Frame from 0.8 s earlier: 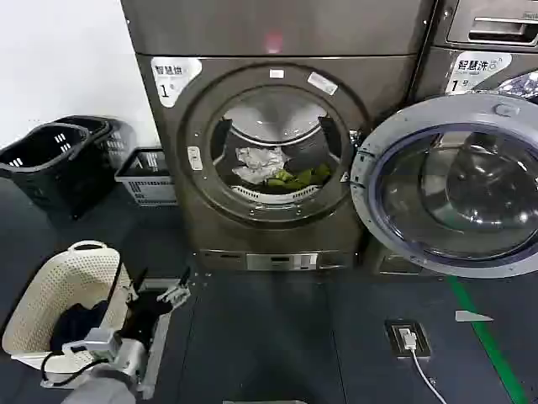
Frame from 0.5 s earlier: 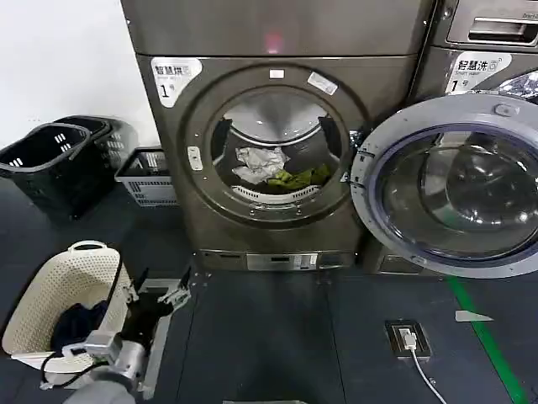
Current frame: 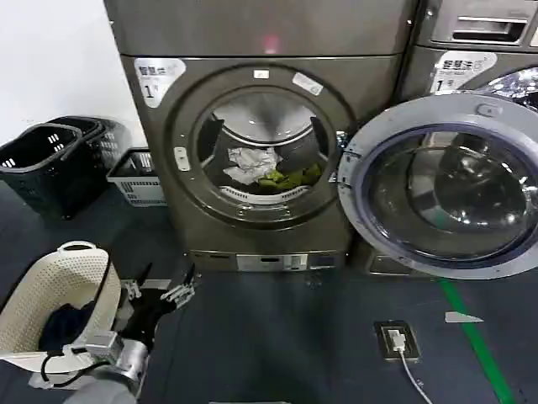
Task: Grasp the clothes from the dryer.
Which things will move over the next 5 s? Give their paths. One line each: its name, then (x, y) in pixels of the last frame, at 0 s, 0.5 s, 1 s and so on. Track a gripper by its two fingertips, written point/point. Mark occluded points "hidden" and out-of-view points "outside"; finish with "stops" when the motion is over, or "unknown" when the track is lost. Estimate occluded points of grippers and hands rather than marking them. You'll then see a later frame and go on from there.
yellow-green cloth: (289, 179) (274, 180) (256, 180) (254, 185) (252, 191) (252, 201) (252, 210) (251, 217) stops
black two-finger gripper: (151, 263)/(193, 263) (153, 260)/(195, 262) (156, 258)/(198, 261) (158, 251)/(201, 254) (161, 246)/(203, 249) (161, 245)/(203, 248) (161, 244)/(204, 248) (166, 237)/(207, 242) (186, 210)/(223, 215) (205, 186)/(237, 190) (219, 175)/(245, 179)

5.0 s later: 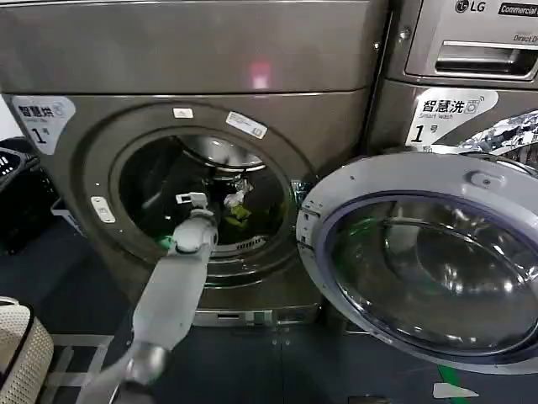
yellow-green cloth: (251, 217) (251, 217) (251, 217) (251, 217) (251, 218) (251, 219) (253, 218) (257, 207) (240, 200) (233, 201) (229, 204)
black two-finger gripper: (219, 175)/(245, 179) (231, 181)/(251, 193) (241, 191)/(252, 210) (239, 213)/(243, 229) (241, 216)/(244, 228) (244, 219)/(246, 226) (250, 213)/(251, 217) (253, 185)/(256, 188) (230, 167)/(234, 168) (219, 166)/(223, 167) (213, 168)/(217, 169)

